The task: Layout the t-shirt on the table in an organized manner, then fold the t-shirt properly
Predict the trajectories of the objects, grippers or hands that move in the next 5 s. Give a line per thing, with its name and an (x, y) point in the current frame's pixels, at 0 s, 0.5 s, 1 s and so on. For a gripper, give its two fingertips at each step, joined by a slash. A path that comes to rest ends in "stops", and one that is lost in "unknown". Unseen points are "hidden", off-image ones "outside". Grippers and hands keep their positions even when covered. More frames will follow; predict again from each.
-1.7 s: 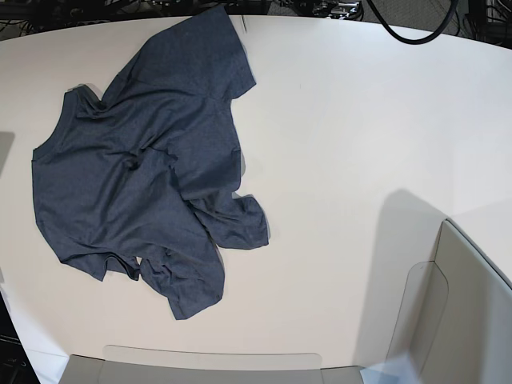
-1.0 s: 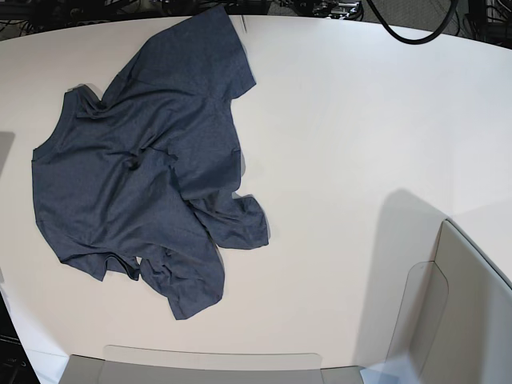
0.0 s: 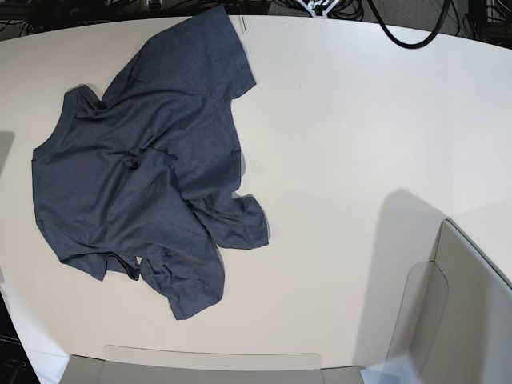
robot's left gripper: (297, 7)/(297, 7) outside outside (397, 85)/(397, 85) (357, 180)/(357, 180) (262, 154)/(257, 147) (204, 101)/(199, 86) (214, 100)/(210, 85) (214, 95)/(210, 80) stops
robot's right gripper: outside outside (79, 3)/(79, 3) (11, 56)/(11, 56) (15, 135)/(15, 135) (41, 164)/(41, 164) (67, 150)/(52, 147) (95, 119)/(85, 114) (109, 120)/(101, 112) (100, 125)/(100, 125) (122, 126)/(108, 115)

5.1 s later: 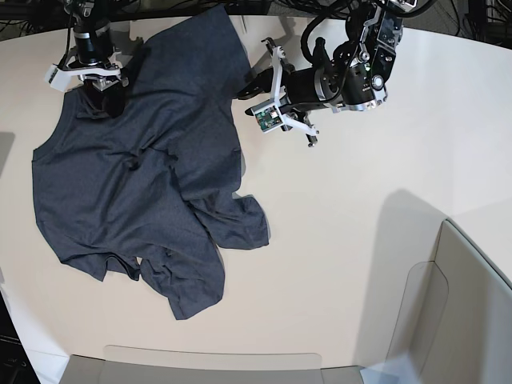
dark blue t-shirt: (152, 164) (152, 164) (139, 162) (126, 160) (118, 158) (115, 156) (115, 156) (115, 156) (118, 156) (120, 155) (132, 154)
robot's left gripper: (214, 94)/(210, 79) (222, 93)/(217, 78) (223, 97)/(219, 83) (229, 103)/(223, 88) (229, 103)/(223, 88) (275, 157)/(265, 145) (294, 224)/(284, 219) (268, 237)/(259, 238) (256, 246)/(248, 247) (252, 241)/(252, 241) (295, 225)/(294, 225)
robot's right gripper: (122, 128)/(107, 116) (123, 134)/(115, 125) (105, 99)/(104, 98) (31, 79)/(30, 78) (6, 65)/(6, 64) outside (44, 166)/(31, 155) (34, 151)/(19, 140) (42, 133)/(29, 122) (48, 129)/(35, 118) (51, 132)/(38, 121)

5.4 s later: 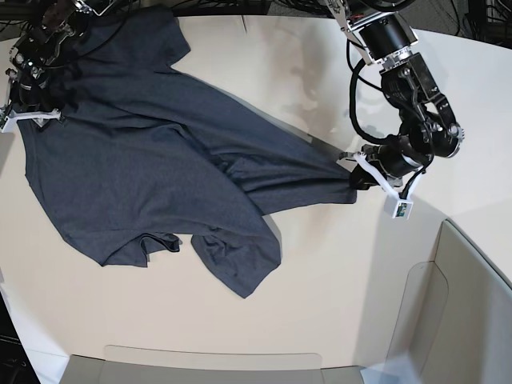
dark blue t-shirt: (154, 152) (173, 144) stops
robot's left gripper: (326, 205)/(325, 205) (356, 165)/(355, 165) (356, 156)/(355, 155) (355, 149)/(355, 149) (353, 143)/(352, 142) (353, 142)/(352, 141) (353, 142)/(352, 141) (354, 144)/(352, 143) (362, 171)/(354, 168) (352, 159)/(345, 157) (351, 160)/(341, 157)
robot's right gripper: (53, 139)/(40, 128) (54, 145)/(42, 133) (83, 216)/(62, 205) (246, 275)/(222, 274) (331, 235)/(296, 254) (322, 211)/(286, 233) (318, 201)/(284, 223) (311, 208)/(291, 221) (297, 217)/(288, 224) stops

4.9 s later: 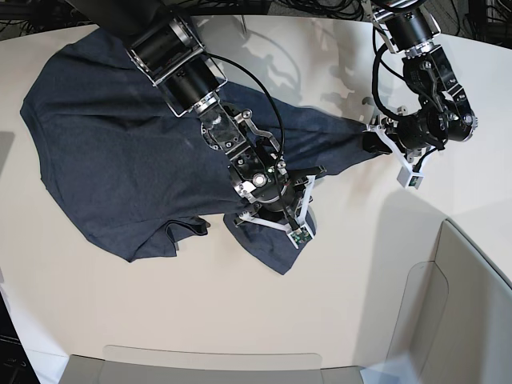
dark blue t-shirt: (173, 140) (173, 140) (173, 140) (173, 140) (174, 139) (177, 138) (181, 138) (183, 138) (186, 138) (188, 137) (210, 132)
robot's left gripper: (352, 160)/(340, 157) (345, 150)/(345, 150) (345, 123)/(345, 123) (346, 122)/(346, 122) (358, 108)/(358, 107) (363, 96)/(363, 96) (363, 97)/(363, 97) (364, 98)/(363, 98) (365, 93)/(365, 93) (372, 90)/(372, 90) (401, 101)/(399, 101)
robot's right gripper: (297, 217)/(288, 223) (293, 245)/(284, 250) (255, 276)/(245, 280) (276, 230)/(267, 235) (262, 245)/(254, 250) (246, 296)/(237, 300) (303, 217)/(295, 222) (258, 210)/(252, 214) (178, 237)/(171, 239) (188, 276)/(181, 278) (166, 263)/(159, 263)

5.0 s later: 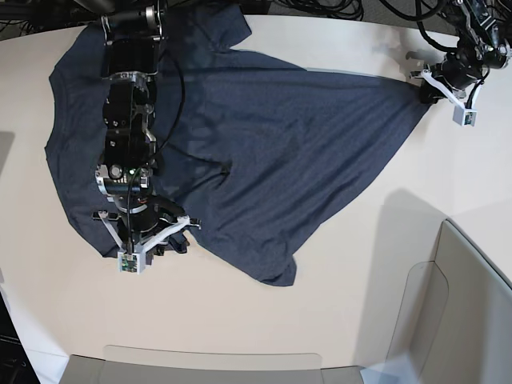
dark blue t-shirt: (210, 132) (215, 132) (216, 132) (217, 132) (226, 140) (241, 152) (250, 153) (250, 153) (249, 153) (245, 152) (231, 148)
robot's left gripper: (401, 101)/(399, 101) (399, 143)/(387, 138) (332, 173)/(328, 168) (285, 198)/(285, 197) (255, 232)/(255, 231) (321, 259)/(320, 259) (335, 263)/(321, 256) (334, 234)/(329, 229) (363, 143)/(363, 143) (366, 126)/(366, 126) (366, 125)/(366, 125)
robot's right gripper: (166, 263)/(159, 263) (143, 238)/(126, 233) (107, 171)/(92, 163) (87, 162)/(72, 153) (88, 161)/(74, 152) (84, 161)/(70, 153) (100, 190)/(85, 181) (127, 171)/(111, 164) (128, 119)/(112, 114) (94, 115)/(83, 112) (62, 115)/(61, 115)

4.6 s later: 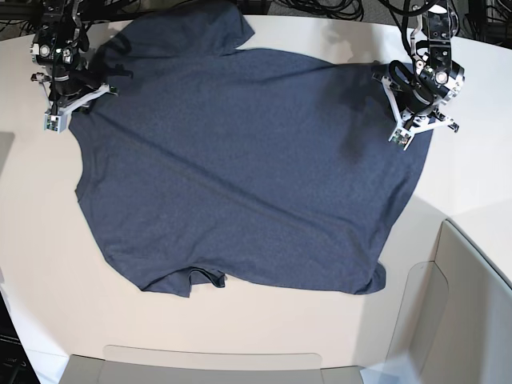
dark blue t-shirt: (242, 151) (229, 148) (218, 145) stops
robot's left gripper: (366, 126)/(366, 126) (365, 126)/(365, 126) (368, 144)/(368, 144) (403, 183)/(387, 175) (402, 152)/(386, 146) (399, 145)/(384, 139) (398, 145)/(382, 138) (399, 145)/(383, 138) (440, 111)/(426, 107) (417, 92)/(406, 91) (387, 88)/(375, 84)
robot's right gripper: (88, 114)/(82, 113) (60, 115)/(59, 115) (58, 116)/(55, 115) (73, 139)/(56, 134) (44, 112)/(32, 104) (63, 58)/(56, 49) (81, 73)/(73, 65) (82, 63)/(81, 62) (95, 75)/(95, 74) stops

